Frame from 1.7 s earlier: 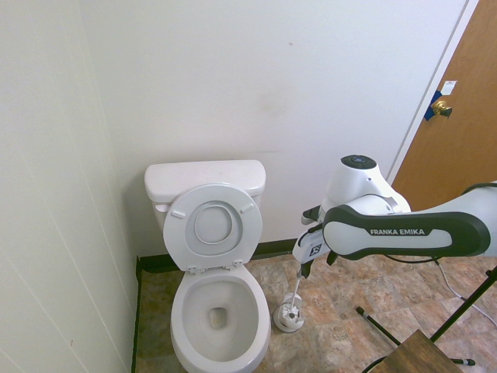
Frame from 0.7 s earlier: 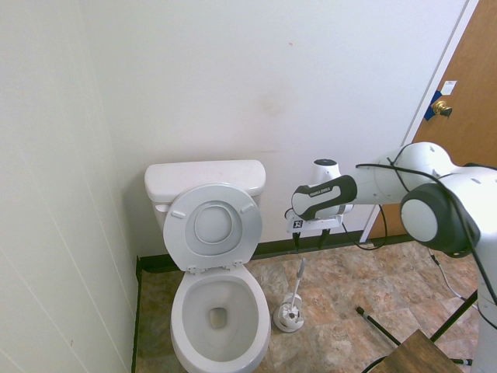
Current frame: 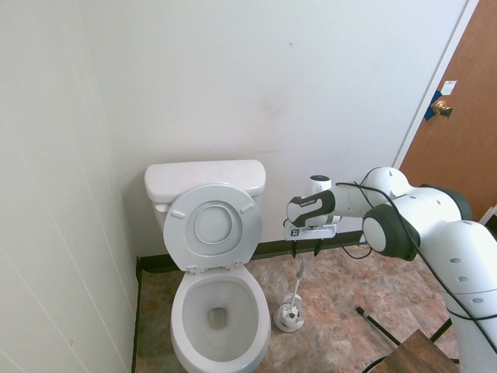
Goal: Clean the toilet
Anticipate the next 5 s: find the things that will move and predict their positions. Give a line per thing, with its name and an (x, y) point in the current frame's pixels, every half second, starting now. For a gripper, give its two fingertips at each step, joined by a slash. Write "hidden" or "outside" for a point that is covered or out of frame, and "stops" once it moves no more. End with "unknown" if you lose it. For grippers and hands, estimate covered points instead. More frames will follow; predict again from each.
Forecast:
white toilet brush: (294, 294) (294, 294) (294, 294) (294, 294) (294, 292) (294, 291) (296, 293) (298, 296) (300, 297) (308, 293) (320, 278)
robot gripper: (294, 258)/(315, 256) (294, 265)/(315, 264) (294, 267)/(311, 266) (293, 269)/(308, 268) (295, 268)/(306, 267) (297, 266)/(303, 266) (300, 269)/(305, 269) (303, 275)/(308, 275) (307, 282)/(312, 282) (317, 280)/(322, 280) (329, 264)/(335, 264)

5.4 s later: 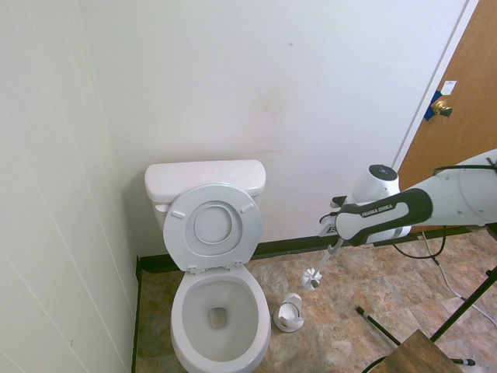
white toilet brush: (323, 263) (299, 255) (253, 258) (223, 270) (213, 285) (201, 297) (203, 308) (222, 308) (230, 301) (216, 290) (233, 276)
robot gripper: (332, 248)/(338, 247) (305, 232)/(312, 230) (256, 237)/(263, 235) (223, 254)/(229, 253) (211, 275)/(217, 273) (195, 288)/(200, 287) (197, 301)/(202, 299) (221, 300)/(226, 298) (233, 292)/(238, 291) (216, 281)/(222, 280) (235, 266)/(240, 264)

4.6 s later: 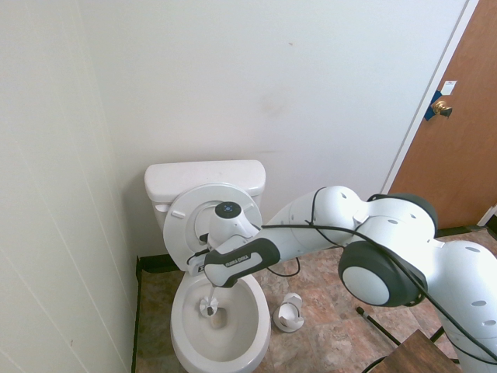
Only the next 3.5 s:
white toilet brush: (213, 288) (238, 273) (263, 258) (300, 254) (313, 266) (306, 281) (301, 289) (296, 294)
robot gripper: (213, 279)/(218, 277) (240, 262)/(246, 261) (267, 245)/(273, 245) (307, 239)/(314, 238) (321, 251)/(326, 250) (312, 265)/(318, 264) (306, 272)/(311, 272) (301, 276)/(306, 276)

